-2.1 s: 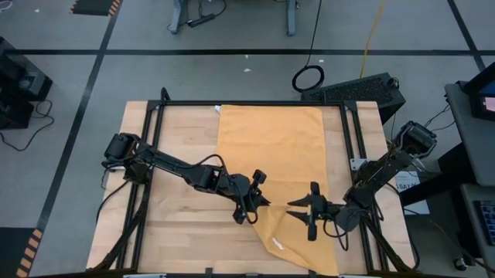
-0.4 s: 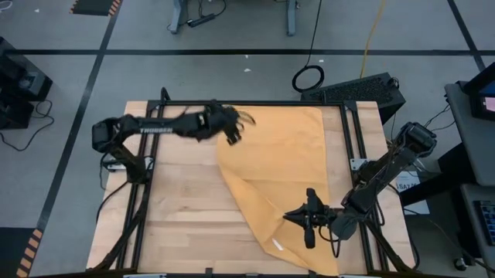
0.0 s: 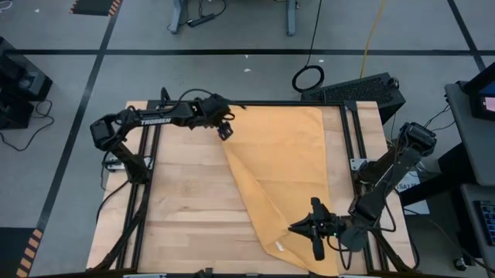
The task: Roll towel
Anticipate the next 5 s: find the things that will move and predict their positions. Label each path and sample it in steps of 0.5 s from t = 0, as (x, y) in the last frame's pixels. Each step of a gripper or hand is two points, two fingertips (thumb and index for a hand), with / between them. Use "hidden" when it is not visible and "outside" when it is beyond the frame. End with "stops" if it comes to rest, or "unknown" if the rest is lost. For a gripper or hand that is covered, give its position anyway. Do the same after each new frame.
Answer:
human hand: outside outside outside outside outside outside outside outside (220, 274)/(224, 267) (203, 275)/(208, 268) outside
robot's left gripper: (223, 115)/(229, 125) (243, 140)/(244, 151) (263, 176)/(262, 191) (268, 209)/(267, 225) (286, 210)/(291, 226) (275, 202)/(279, 216) (267, 176)/(267, 189) (250, 130)/(246, 141) (250, 122)/(249, 130) (234, 124)/(234, 127) (217, 139)/(217, 139)
robot's right gripper: (289, 227)/(289, 227) (299, 231)/(299, 231) (305, 227)/(305, 227) (303, 219)/(303, 218) (300, 214)/(300, 213) (307, 234)/(307, 234) (312, 243)/(312, 243) (312, 243)/(312, 243) (310, 235)/(310, 235) (305, 229)/(305, 229) (303, 227)/(303, 227)

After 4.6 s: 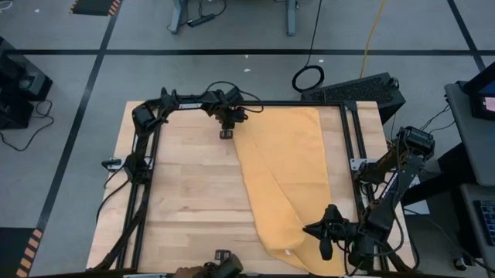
orange towel: (285, 187) (279, 188) (277, 187) (277, 187) (277, 187) (277, 187) (276, 184) (271, 177) (258, 171) (255, 171) (254, 170)
human hand: (199, 275)/(204, 268) outside outside outside outside (172, 275)/(179, 267) (171, 276)/(176, 270) outside outside outside outside
robot's left gripper: (232, 126)/(232, 128) (216, 141)/(216, 141) (217, 128)/(217, 132) (208, 123)/(210, 132) (210, 115)/(211, 125) (213, 121)/(212, 128) (214, 121)/(214, 121) (206, 102)/(206, 102) (194, 93)/(194, 93) (202, 105)/(207, 115) (218, 133)/(221, 148)
robot's right gripper: (304, 228)/(304, 228) (303, 227)/(303, 226) (306, 233)/(306, 233) (305, 232)/(306, 232) (305, 232)/(306, 232) (306, 233)/(306, 233) (308, 237)/(308, 236) (303, 230)/(303, 230) (296, 227)/(296, 226) (287, 225)/(287, 225) (283, 218)/(283, 218)

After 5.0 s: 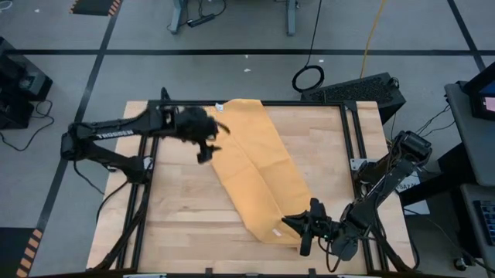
robot's left gripper: (218, 133)/(221, 148) (249, 172)/(249, 191) (270, 193)/(268, 211) (277, 207)/(270, 225) (276, 212)/(268, 227) (271, 220)/(271, 220) (268, 228)/(268, 228) (268, 232)/(268, 232) stops
robot's right gripper: (283, 218)/(283, 218) (278, 209)/(278, 209) (276, 222)/(276, 222) (276, 233)/(276, 233) (276, 233)/(276, 233) (276, 233)/(276, 232) (283, 243)/(283, 234) (300, 248)/(300, 235) (275, 243)/(277, 231) (275, 246)/(275, 245) (281, 255)/(281, 254)

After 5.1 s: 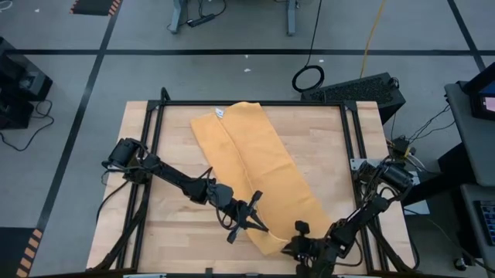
orange towel: (258, 177) (258, 177) (259, 177) (261, 179) (262, 181) (264, 183) (266, 184) (269, 186) stops
robot's left gripper: (268, 232)/(268, 232) (268, 232)/(268, 232) (268, 232)/(268, 232) (271, 225)/(271, 225) (273, 224)/(273, 224) (277, 222)/(277, 222) (301, 223)/(301, 223) (300, 227)/(300, 227) (302, 223)/(302, 223) (307, 211)/(307, 211) (309, 203)/(309, 203)
robot's right gripper: (282, 252)/(282, 249) (272, 251)/(273, 239) (274, 250)/(274, 250) (284, 259)/(284, 258) (286, 262)/(286, 256) (303, 261)/(303, 251) (321, 253)/(321, 243) (325, 250)/(325, 240) (332, 238)/(332, 228) (328, 228)/(329, 223) (323, 229)/(323, 229)

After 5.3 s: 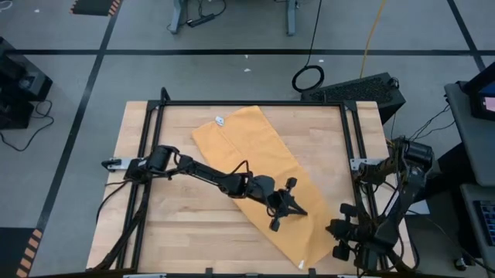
robot's left gripper: (307, 215)/(307, 215) (311, 214)/(311, 214) (312, 215)/(312, 215) (312, 215)/(312, 215) (311, 216)/(311, 216) (311, 216)/(311, 216) (314, 208)/(311, 215) (283, 188)/(282, 200) (260, 167)/(258, 179) (241, 126)/(242, 136) (215, 122)/(218, 131)
robot's right gripper: (326, 228)/(326, 228) (334, 223)/(334, 222) (338, 233)/(339, 224) (329, 228)/(331, 214) (323, 222)/(322, 210) (323, 220)/(323, 219) (335, 230)/(335, 229) (348, 235)/(348, 235) stops

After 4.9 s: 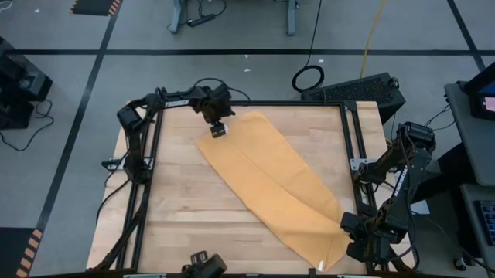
orange towel: (278, 191) (278, 191) (278, 191) (278, 191) (283, 192) (287, 193) (289, 190) stops
human hand: outside outside outside outside outside outside (216, 276)/(218, 269) (219, 272)/(223, 265) (227, 266)/(231, 259) (229, 262)/(229, 254) (230, 259)/(227, 251)
robot's left gripper: (217, 122)/(220, 131) (216, 127)/(216, 132) (215, 131)/(215, 131) (210, 131)/(210, 131) (207, 152)/(207, 152) (229, 133)/(229, 133) (247, 104)/(247, 104) (253, 108)/(253, 108) (258, 101)/(258, 101) (256, 108)/(256, 108) (248, 101)/(250, 112)
robot's right gripper: (351, 235)/(351, 235) (350, 237)/(351, 237) (349, 236)/(349, 236) (349, 237)/(349, 237) (350, 237)/(350, 237) (360, 244)/(360, 244) (360, 243)/(360, 243) (360, 249)/(360, 249) (372, 248)/(372, 248) stops

